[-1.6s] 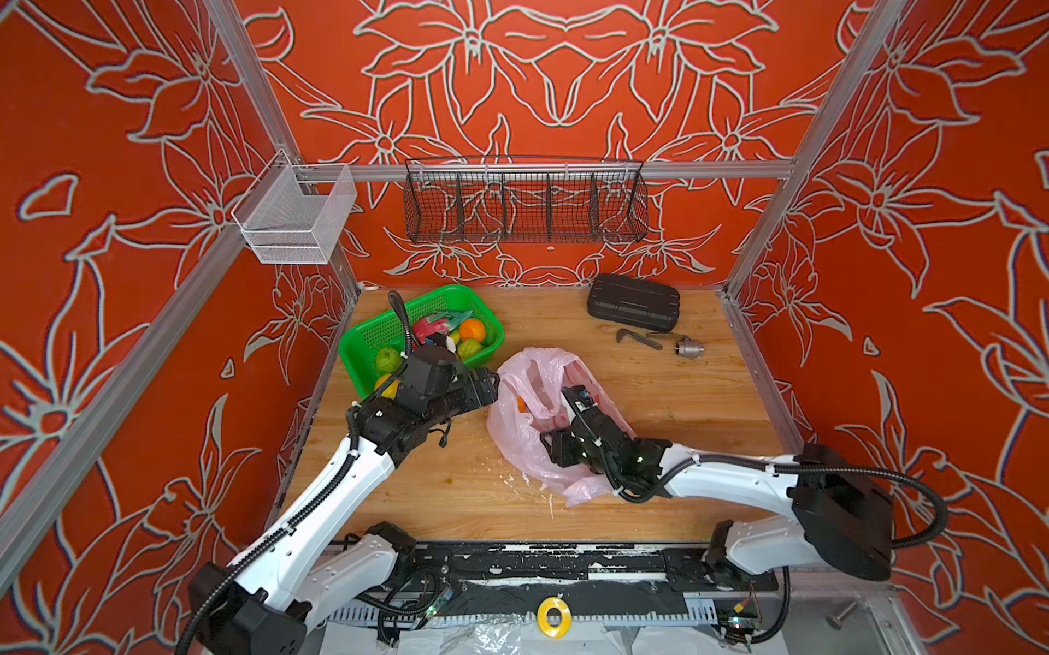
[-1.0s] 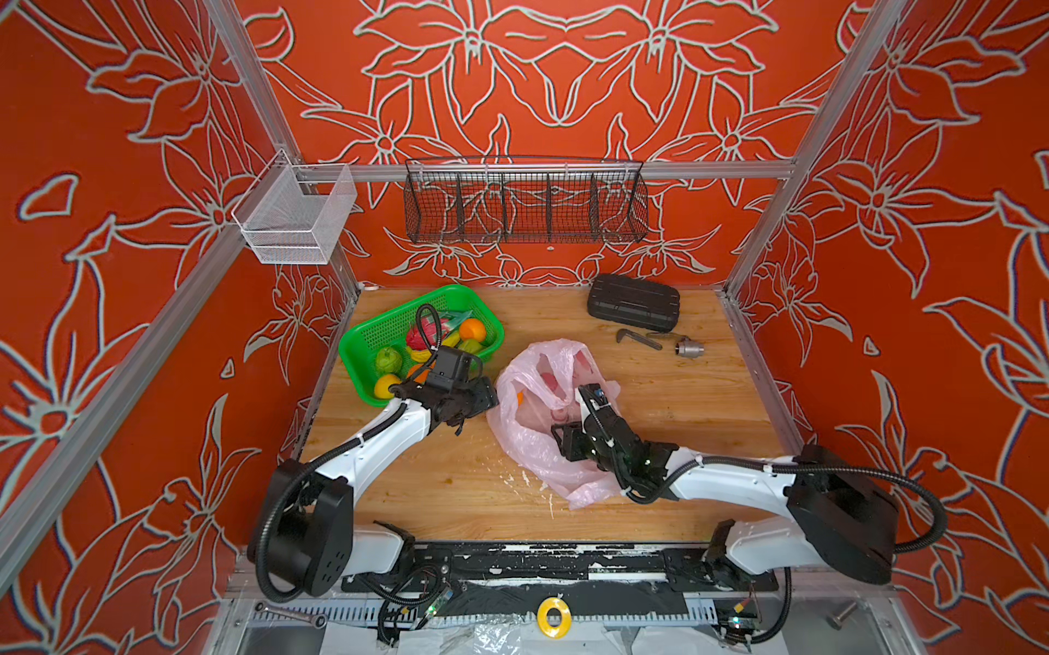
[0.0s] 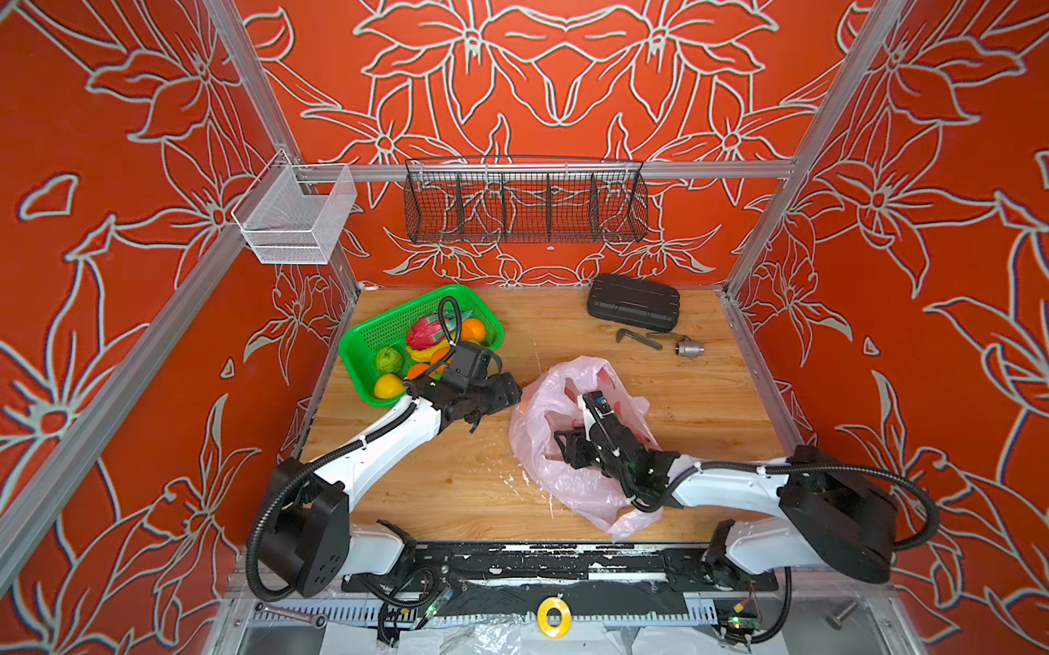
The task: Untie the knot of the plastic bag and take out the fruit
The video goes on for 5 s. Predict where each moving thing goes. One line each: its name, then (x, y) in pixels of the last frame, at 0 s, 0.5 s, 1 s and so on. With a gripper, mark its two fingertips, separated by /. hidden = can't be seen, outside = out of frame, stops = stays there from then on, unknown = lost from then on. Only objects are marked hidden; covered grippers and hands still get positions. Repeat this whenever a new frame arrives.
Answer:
pink plastic bag: (582, 444) (582, 443) (581, 442) (580, 441) (577, 438) (573, 433) (568, 430) (566, 428) (570, 436) stops
orange fruit: hidden hidden hidden hidden (547, 410) (557, 420) (577, 430) (599, 416) (609, 369) (592, 334) (585, 308)
left gripper: (520, 386)/(518, 400) (522, 382)/(519, 393) (522, 380)/(518, 390) (518, 379)/(513, 392) (518, 379)/(511, 394) (518, 378)/(512, 392) (513, 373)/(507, 387) (510, 362)/(505, 377) (518, 342)/(514, 357) (536, 313)/(521, 336) (592, 296)/(577, 316)
right gripper: (554, 432)/(567, 458) (551, 425)/(558, 450) (546, 419)/(552, 437) (540, 415)/(552, 417) (538, 414)/(556, 407) (548, 423)/(567, 418) (571, 434)/(590, 427) (594, 423)/(614, 415) (602, 374)/(622, 374) (590, 336)/(610, 334) (590, 311)/(603, 308)

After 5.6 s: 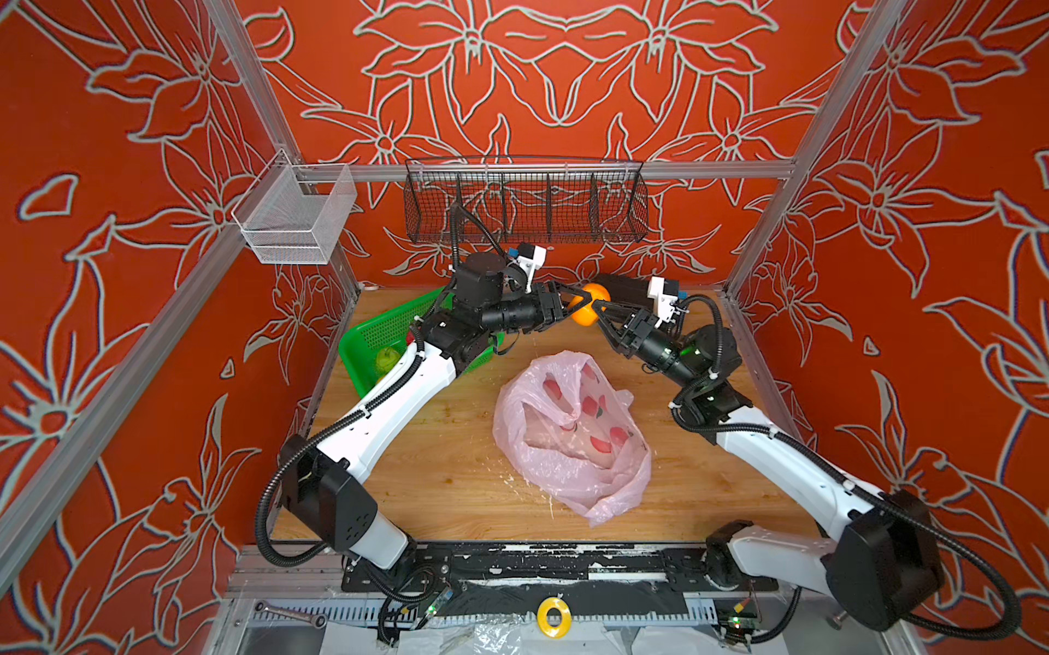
orange fruit: (588, 305) (586, 302) (542, 292) hidden hidden (408, 357) hidden hidden hidden (409, 354) (407, 352)
left gripper: (592, 295)/(580, 311) (589, 294)/(576, 311) (546, 285)/(534, 306) (478, 301)/(474, 318) (408, 337)/(417, 344) (408, 360)/(425, 358) (433, 357)/(444, 365) (462, 351)/(464, 372) (474, 375)/(472, 402) (467, 399)/(465, 426) (455, 396)/(454, 422)
right gripper: (593, 306)/(601, 319) (598, 305)/(603, 321) (610, 309)/(615, 327) (615, 319)/(622, 338) (612, 330)/(624, 351) (619, 332)/(621, 349) (635, 332)/(634, 350) (654, 331)/(649, 351) (671, 348)/(664, 370) (671, 378)/(666, 401) (664, 386)/(660, 410)

